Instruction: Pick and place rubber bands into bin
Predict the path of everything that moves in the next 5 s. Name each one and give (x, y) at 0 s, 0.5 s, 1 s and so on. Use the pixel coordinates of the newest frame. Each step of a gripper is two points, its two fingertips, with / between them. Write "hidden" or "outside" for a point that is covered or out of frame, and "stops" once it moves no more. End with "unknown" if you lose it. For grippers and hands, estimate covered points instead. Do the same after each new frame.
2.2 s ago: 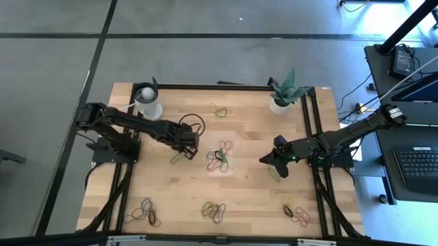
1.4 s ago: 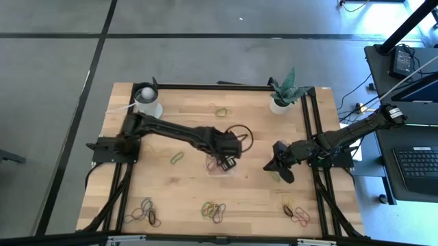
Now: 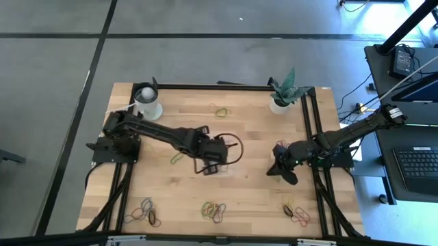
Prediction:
gray rubber band: hidden hidden hidden hidden hidden hidden hidden hidden (255, 146) (239, 141) (219, 139)
robot's left gripper: (212, 151)/(212, 151) (187, 156)/(187, 156) (182, 154)/(182, 154) stops
robot's right gripper: (267, 175)/(267, 175) (256, 151)/(256, 151) (266, 149)/(266, 149) (279, 170)/(281, 168) (284, 171)/(289, 167) (285, 166)/(290, 159) (292, 165)/(294, 157) (288, 163)/(288, 162) (269, 150)/(269, 150) (235, 135)/(235, 135) (218, 144)/(218, 143)

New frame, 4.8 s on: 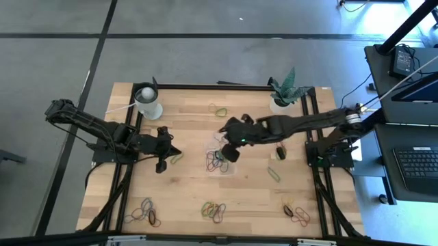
gray rubber band: (219, 139) hidden hidden hidden (216, 155) stops
robot's left gripper: (181, 153)/(181, 153) (181, 153)/(181, 153) (181, 153)/(181, 153) (181, 153)/(181, 153) (182, 151)/(182, 151) (183, 149)/(183, 149) (189, 150)/(189, 150) (197, 146)/(197, 146) (196, 155)/(196, 155) (174, 182)/(174, 182) (153, 202)/(153, 202)
robot's right gripper: (224, 138)/(224, 138) (219, 153)/(219, 152) (221, 151)/(223, 148) (227, 146)/(231, 140) (252, 143)/(256, 138) (275, 141)/(277, 137) (278, 142)/(280, 137) (279, 140)/(281, 135) stops

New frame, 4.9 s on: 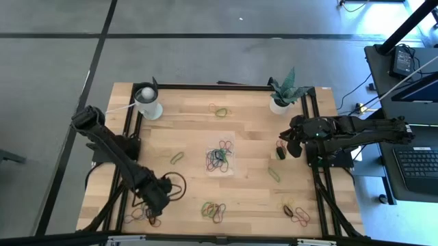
robot's left gripper: (155, 200)/(155, 201) (146, 202)/(146, 206) (147, 197)/(148, 203) (147, 202)/(147, 202) (153, 193)/(153, 193) (191, 153)/(191, 153) (226, 137)/(226, 138) (221, 149)/(221, 149) (223, 147)/(223, 151) (220, 143)/(220, 147) (219, 143)/(219, 145)

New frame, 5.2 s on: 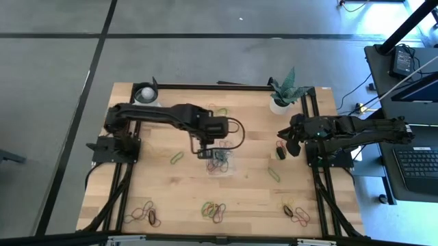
robot's left gripper: (212, 139)/(212, 139) (191, 143)/(191, 143) (180, 143)/(180, 143) (179, 142)/(179, 142) (182, 141)/(182, 141) stops
robot's right gripper: (277, 136)/(278, 133) (276, 135)/(277, 133) (261, 126)/(261, 126) (272, 135)/(272, 135) (281, 150)/(284, 149) (282, 155)/(289, 154) (272, 167)/(277, 166) (274, 176)/(277, 175) (272, 172)/(273, 172) (271, 171)/(273, 169) (271, 180)/(275, 173)

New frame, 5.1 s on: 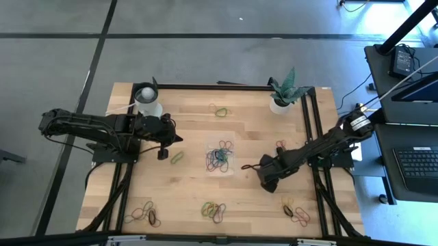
robot's left gripper: (183, 140)/(183, 140) (183, 139)/(183, 140) (183, 139)/(183, 140) (180, 141)/(180, 141) (182, 153)/(182, 153) (193, 174)/(193, 174) (193, 183)/(193, 183) (193, 184)/(193, 184) (203, 193)/(203, 193) (205, 200)/(205, 200) (210, 203)/(209, 209)
robot's right gripper: (272, 179)/(276, 173) (262, 173)/(262, 172) (232, 147)/(232, 147) (222, 153)/(223, 152) (221, 153)/(223, 148) (223, 160)/(223, 151) (223, 159)/(223, 154) (230, 152)/(230, 148) (256, 158)/(256, 158) (274, 172)/(274, 172) (274, 172)/(274, 171)

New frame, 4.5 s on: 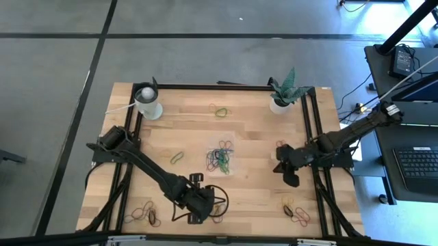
robot's left gripper: (205, 200)/(205, 200) (210, 203)/(209, 209) (210, 213)/(207, 219) (209, 213)/(206, 217) (207, 216)/(207, 216) (211, 217)/(211, 217) (211, 215)/(211, 215) (213, 211)/(212, 212) (214, 210)/(213, 212) (209, 204)/(208, 207) (214, 197)/(213, 202)

